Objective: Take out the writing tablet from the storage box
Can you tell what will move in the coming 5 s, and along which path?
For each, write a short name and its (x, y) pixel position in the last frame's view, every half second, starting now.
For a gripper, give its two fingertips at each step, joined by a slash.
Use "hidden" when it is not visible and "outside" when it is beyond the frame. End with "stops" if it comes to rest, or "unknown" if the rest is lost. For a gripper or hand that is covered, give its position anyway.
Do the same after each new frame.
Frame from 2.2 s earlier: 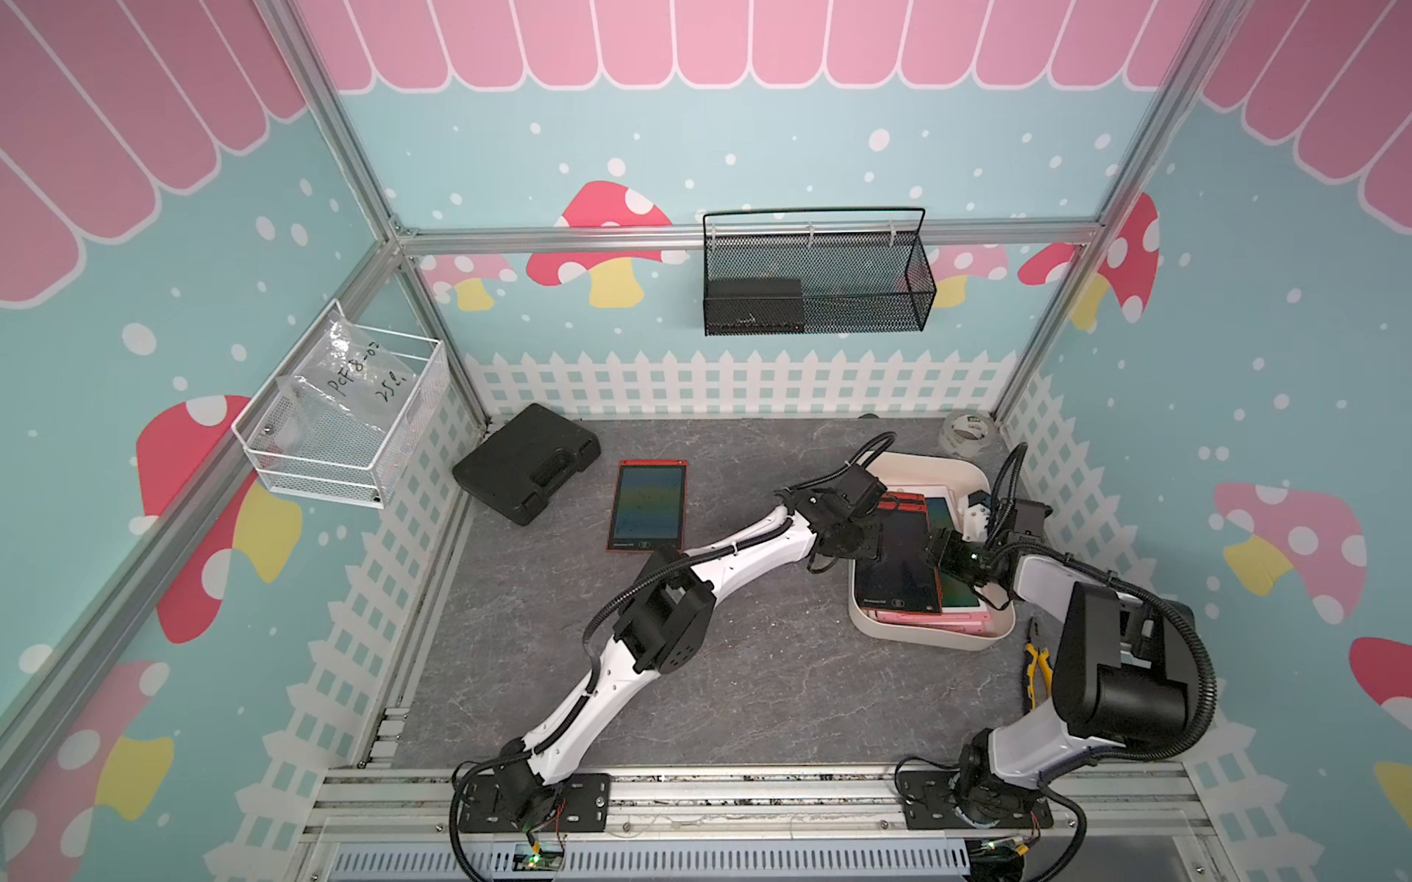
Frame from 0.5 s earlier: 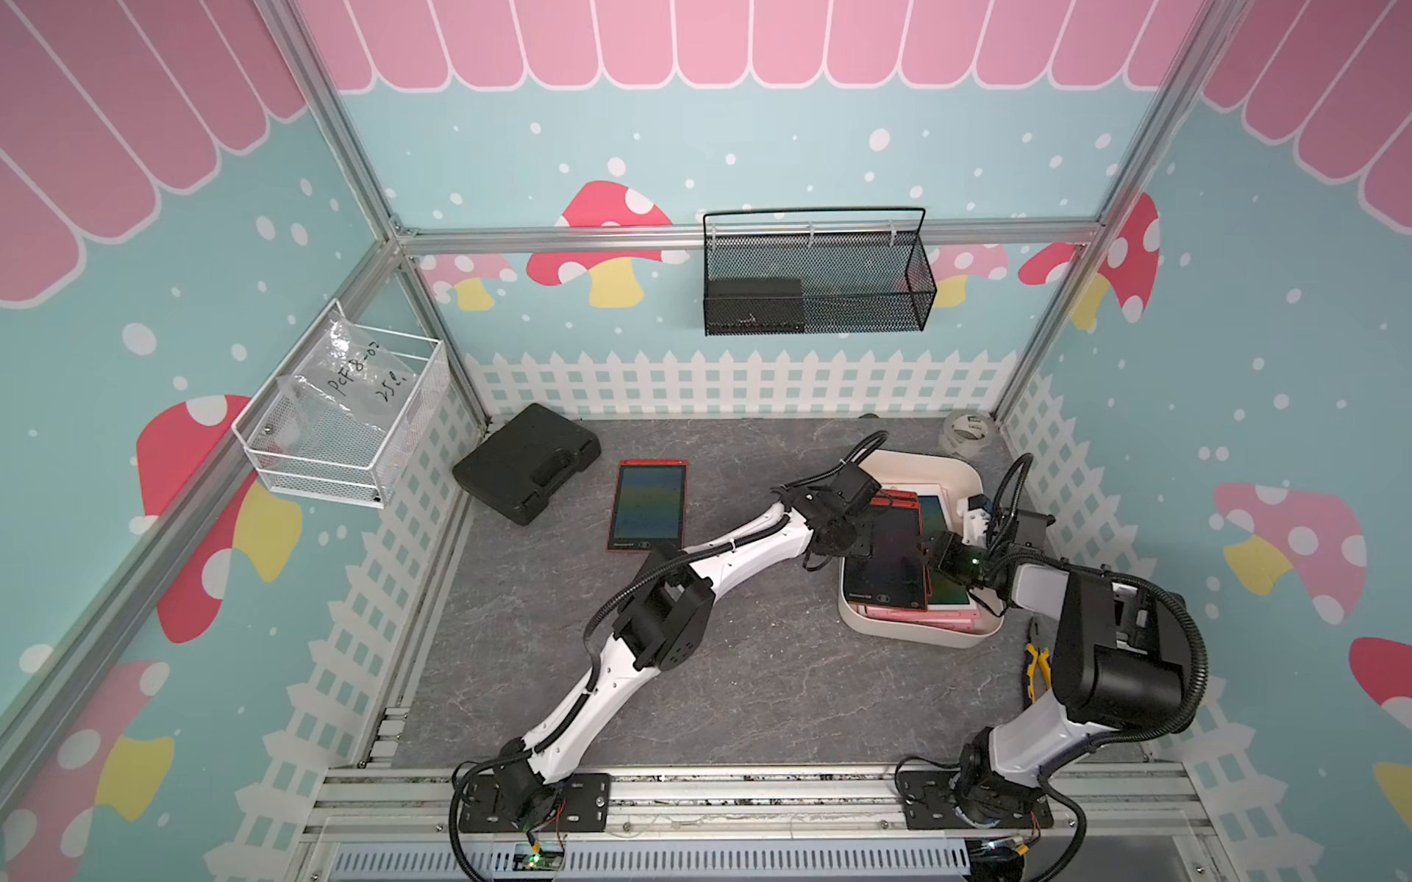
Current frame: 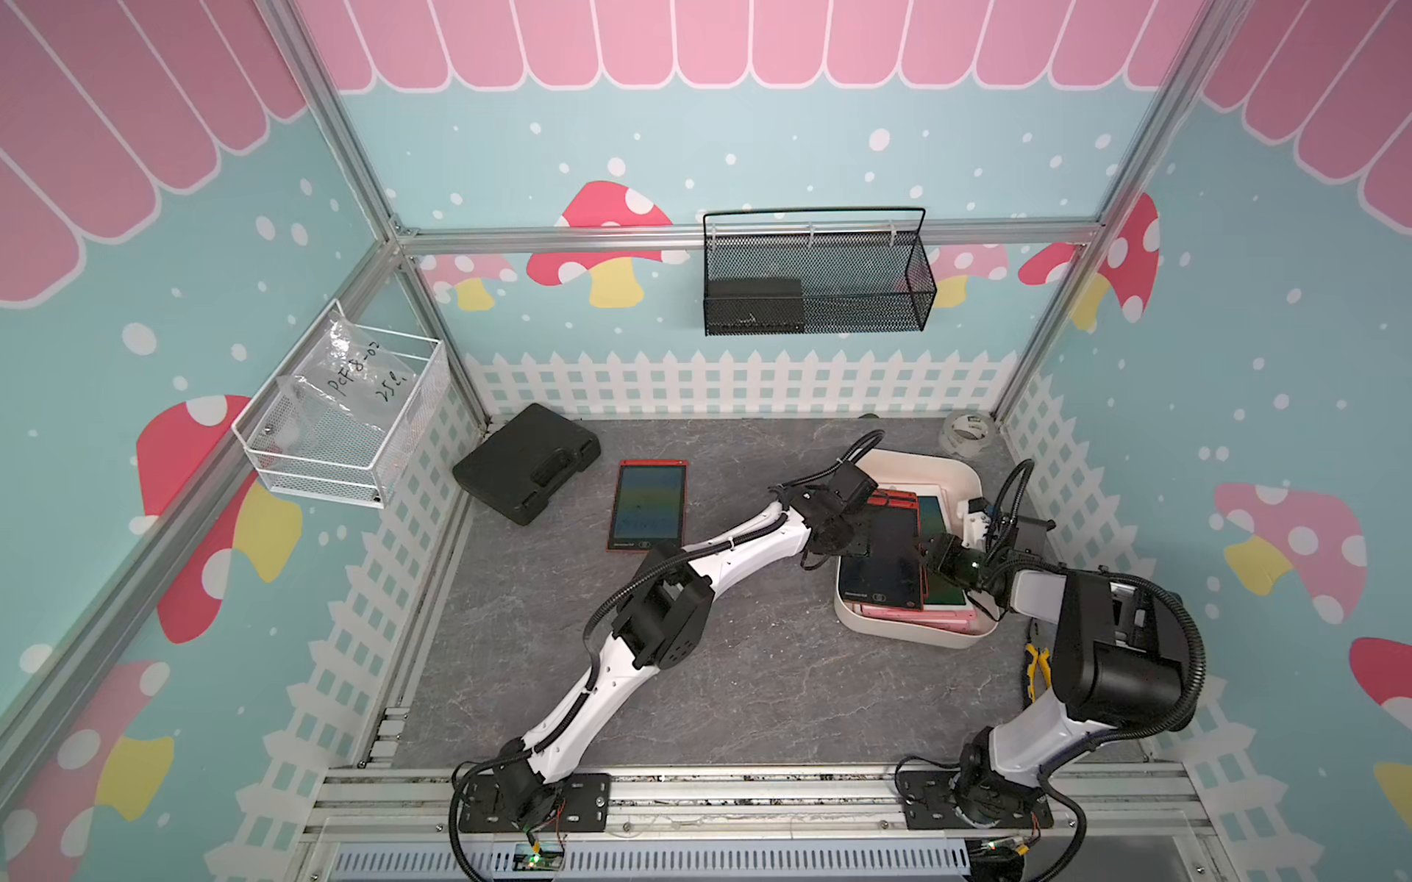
red-framed writing tablet: (880, 553) (882, 552) (883, 550) (885, 549) (885, 549) (885, 549) (885, 548) (886, 545) (889, 541) (901, 524) (915, 502)
robot's left gripper: (841, 543)/(868, 545) (838, 542)/(865, 543) (837, 541)/(864, 542) (846, 544)/(872, 545) (838, 552)/(864, 552) (835, 546)/(861, 546) (828, 538)/(854, 538) (824, 539)/(849, 539) (817, 531)/(842, 530) (805, 523)/(830, 522) (796, 516)/(822, 514)
robot's right gripper: (905, 542)/(918, 551) (904, 541)/(915, 550) (904, 542)/(913, 550) (890, 547)/(896, 554) (892, 547)/(897, 553) (897, 548)/(901, 553) (898, 550)/(901, 553) (900, 551)/(901, 552) (907, 545)/(907, 546) (921, 529)/(922, 530) (932, 508)/(933, 509)

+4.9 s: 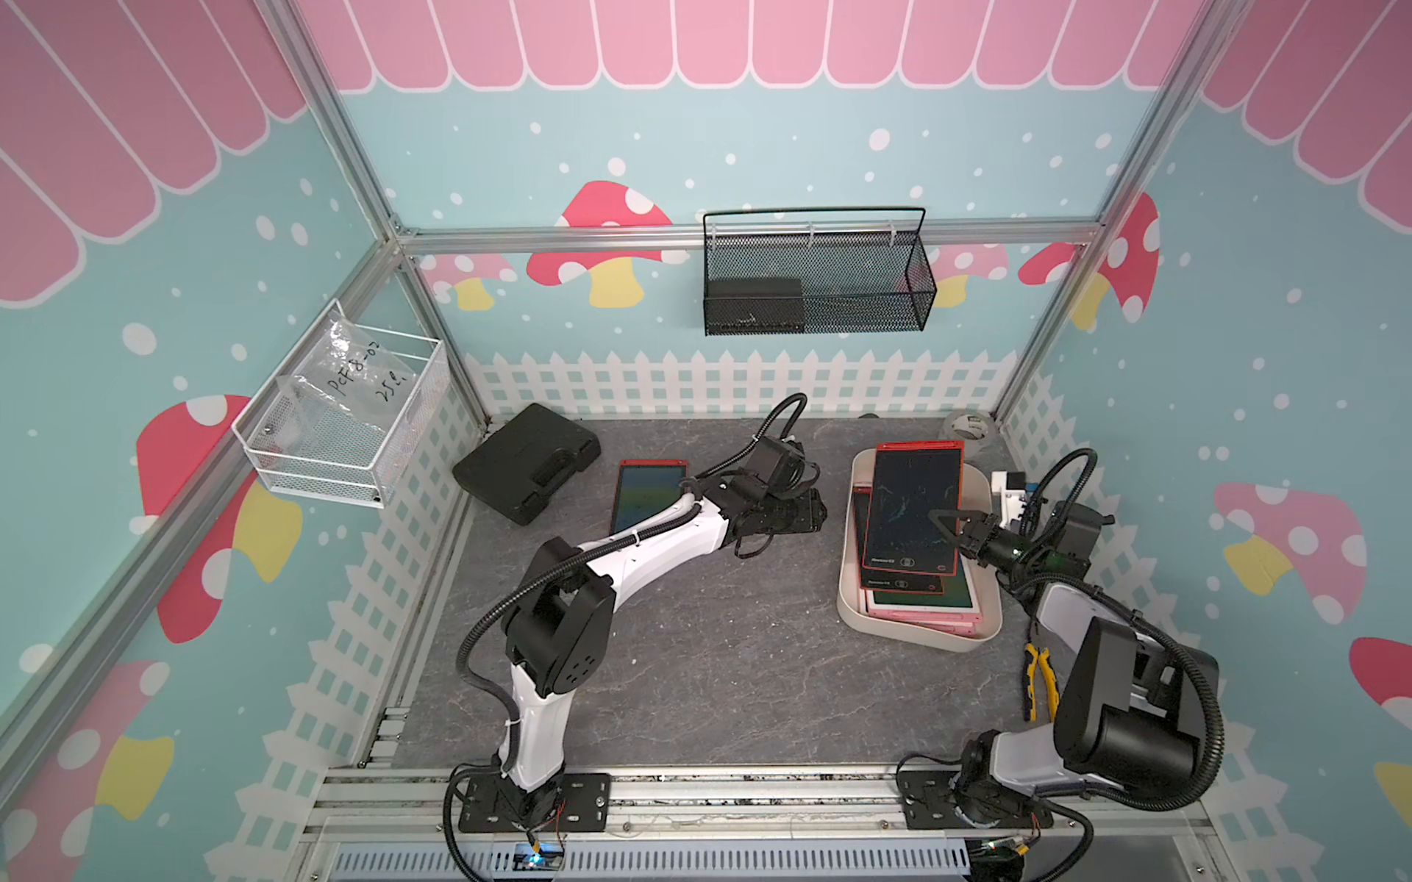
red-framed writing tablet: (913, 507) (920, 483) (903, 476) (834, 475) (787, 482) (747, 486) (733, 493) stops
robot's left gripper: (799, 515)/(825, 513) (780, 514)/(807, 512) (757, 515)/(784, 512) (684, 517)/(709, 510) (657, 521)/(681, 511) (652, 529)/(675, 519) stops
robot's right gripper: (931, 512)/(931, 513) (941, 489)/(942, 489) (924, 485)/(925, 485) (846, 482)/(846, 482) (803, 483)/(803, 484) (761, 486)/(762, 486) (744, 494)/(746, 495) (740, 491)/(746, 497) (741, 499)/(750, 509) (742, 496)/(758, 507) (743, 498)/(765, 508)

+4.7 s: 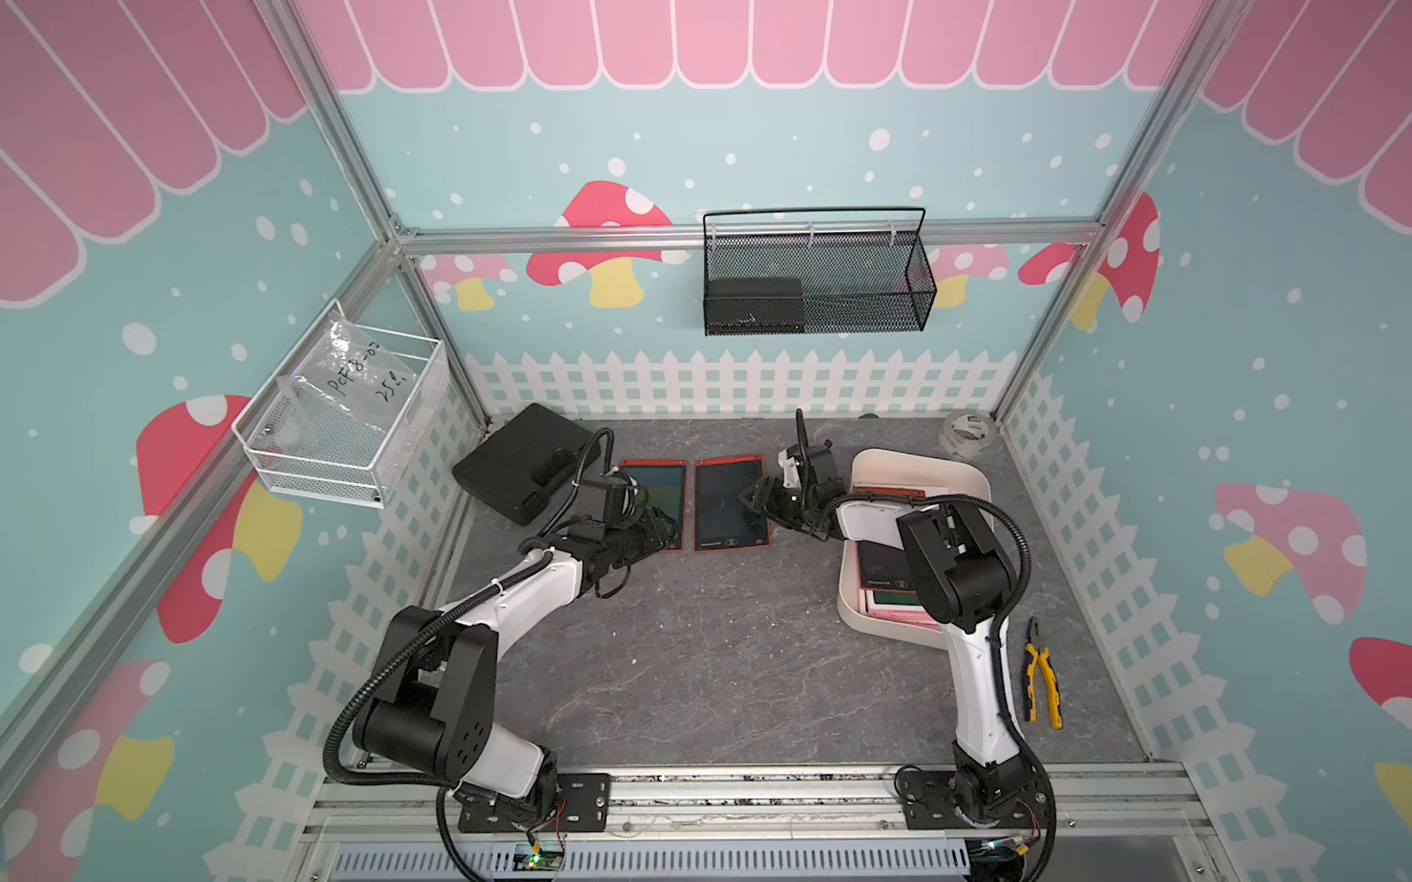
robot's left gripper: (655, 536)/(676, 525) (655, 539)/(676, 528) (686, 543)/(709, 534) (764, 533)/(788, 529) (803, 534)/(828, 532) (815, 539)/(840, 538) (819, 543)/(844, 542) (824, 542)/(849, 541) (830, 552)/(854, 552) stops
robot's right gripper: (741, 497)/(759, 507) (752, 501)/(778, 511) (776, 463)/(806, 466) (900, 493)/(931, 503) (923, 529)/(952, 541) (920, 536)/(948, 547) (918, 542)/(945, 553) (918, 542)/(945, 553) (912, 540)/(938, 551) (901, 540)/(924, 549) (896, 539)/(916, 549)

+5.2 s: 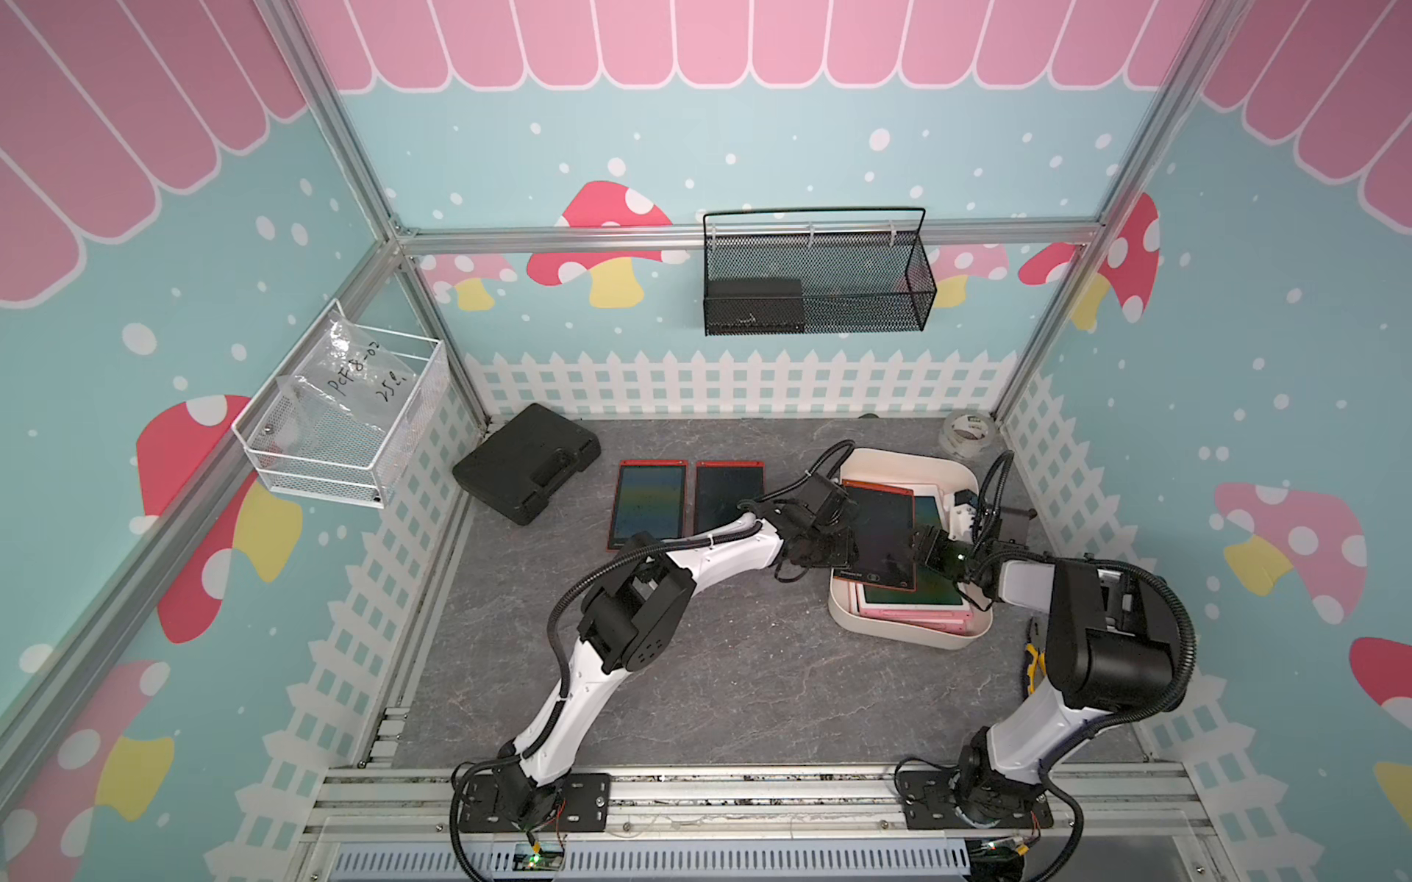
red-framed writing tablet: (874, 534) (872, 533) (873, 532) (874, 531) (874, 531) (874, 531) (875, 530) (881, 520) (898, 492) (914, 475) (946, 470)
white storage box: (909, 547) (906, 546) (905, 545) (905, 545) (905, 545) (905, 545) (905, 545) (906, 545) (909, 545) (922, 543) (955, 545)
white-framed writing tablet: (905, 549) (901, 548) (898, 547) (898, 547) (898, 547) (898, 547) (898, 547) (898, 547) (898, 547) (910, 545) (942, 547)
pink writing tablet: (909, 562) (906, 562) (905, 560) (905, 560) (905, 560) (905, 560) (905, 560) (905, 560) (905, 560) (916, 559) (949, 560)
robot's left gripper: (834, 557)/(858, 557) (828, 559)/(852, 559) (831, 561)/(855, 561) (826, 558)/(849, 558) (818, 536)/(841, 535) (818, 538)/(842, 537) (820, 540)/(843, 539) (826, 540)/(849, 540) (817, 540)/(840, 539) (836, 539)/(859, 538) (875, 551)/(898, 551)
robot's right gripper: (895, 538)/(913, 548) (892, 537)/(904, 547) (878, 548)/(885, 557) (885, 549)/(891, 557) (886, 550)/(890, 556) (886, 550)/(889, 555) (887, 551)/(888, 553) (894, 541)/(895, 542) (914, 512)/(915, 512) (925, 498)/(926, 499) (958, 493)/(959, 494)

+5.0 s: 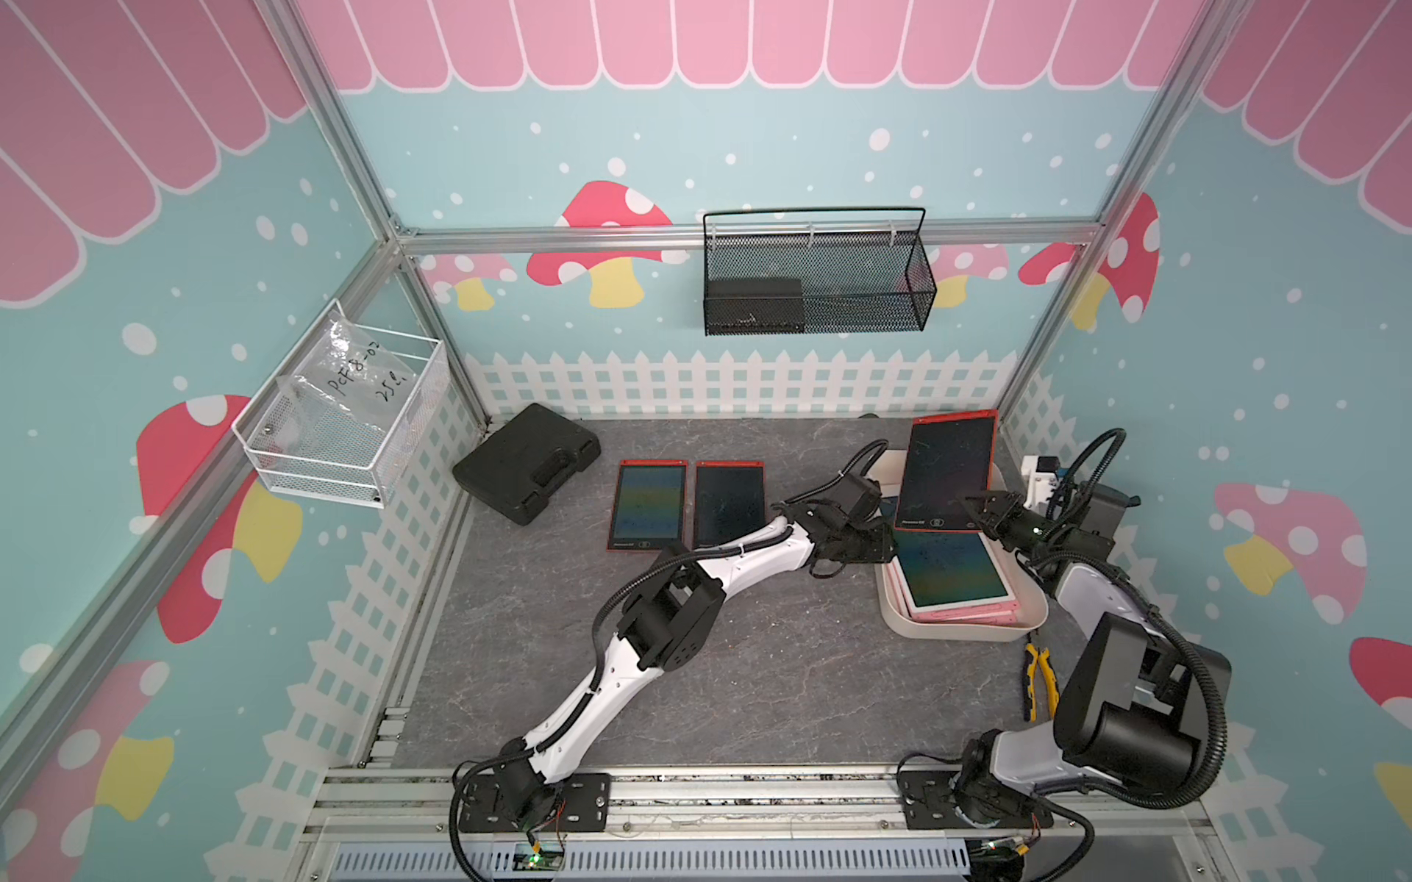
red-framed writing tablet: (946, 470) (958, 454) (947, 446) (893, 447) (843, 467) (824, 489) (815, 496) (810, 499) stops
robot's left gripper: (875, 551)/(898, 551) (896, 556)/(919, 556) (886, 552)/(912, 552) (816, 546)/(841, 544) (747, 542)/(770, 537) stops
robot's right gripper: (958, 493)/(959, 494) (967, 490)/(968, 491) (972, 467)/(972, 468) (903, 467)/(904, 468) (857, 487)/(858, 488) (837, 502)/(838, 503) (826, 511)/(827, 512) (825, 511)/(830, 517) (825, 511)/(835, 520) (827, 505)/(844, 516) (833, 495)/(854, 505)

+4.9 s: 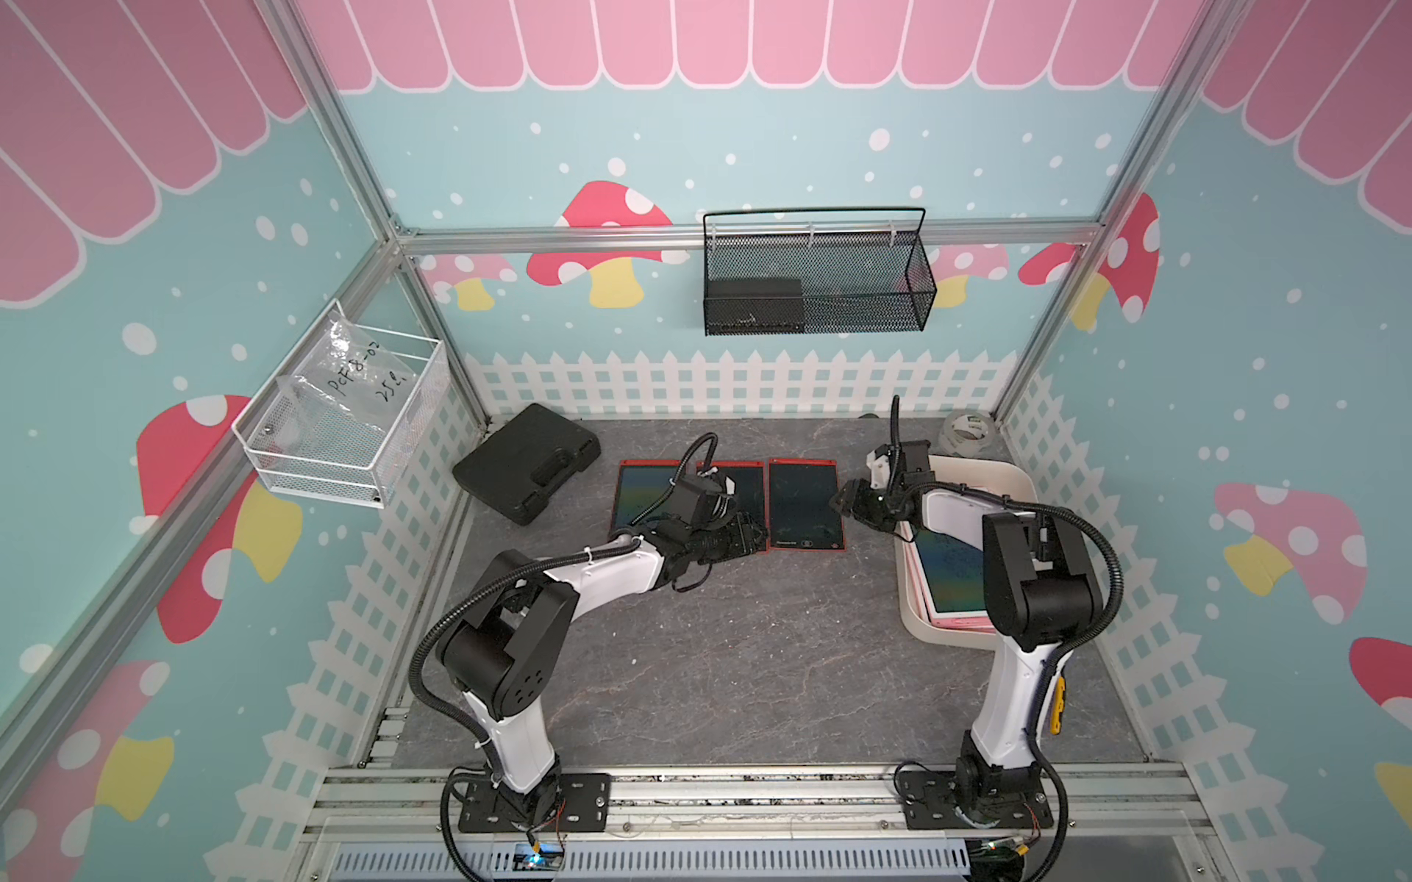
robot's left gripper: (745, 539)/(767, 533) (756, 548)/(779, 543) (815, 549)/(841, 548) (860, 558)/(885, 559) (876, 559)/(899, 560) (877, 563)/(900, 564) (878, 566)/(900, 567) stops
robot's right gripper: (832, 502)/(853, 511) (847, 472)/(870, 478) (949, 499)/(974, 511) (967, 526)/(995, 540) (987, 524)/(1015, 537) (995, 535)/(1025, 547) (990, 531)/(1019, 543) (1003, 535)/(1033, 547) (988, 525)/(1014, 538) (983, 527)/(1008, 540) (975, 529)/(997, 542)

